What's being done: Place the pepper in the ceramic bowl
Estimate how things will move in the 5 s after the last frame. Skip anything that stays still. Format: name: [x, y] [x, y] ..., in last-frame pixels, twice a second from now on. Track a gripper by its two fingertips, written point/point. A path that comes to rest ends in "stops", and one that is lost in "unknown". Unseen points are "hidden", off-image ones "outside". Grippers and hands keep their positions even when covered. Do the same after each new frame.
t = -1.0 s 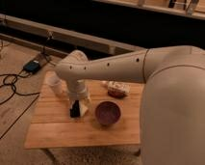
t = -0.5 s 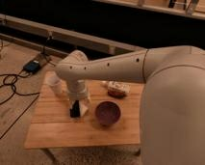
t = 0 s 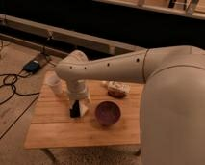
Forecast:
robot's right gripper: [72, 108]/[92, 106] [72, 108]/[92, 106] [72, 108]/[92, 106] [72, 108]/[92, 106] [72, 108]/[92, 106] [91, 107]/[109, 107] [102, 100]/[119, 101] [108, 97]/[124, 98] [107, 98]/[122, 96] [109, 98]/[123, 93] [111, 96]/[124, 91]

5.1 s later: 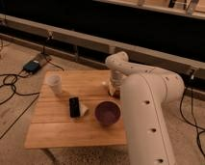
dark red pepper: [118, 93] [117, 93] [117, 94] [116, 92] [115, 92] [111, 97] [110, 102] [109, 108] [109, 111] stops
robot's right gripper: [111, 96]/[124, 91] [111, 98]/[124, 93] [113, 98]/[122, 95] [117, 95]/[118, 95] [113, 93]/[114, 92] [109, 96]/[110, 95] [108, 105]/[109, 105] [105, 114]/[110, 112] [101, 116]/[116, 111] [99, 116]/[117, 110] [99, 115]/[117, 109]

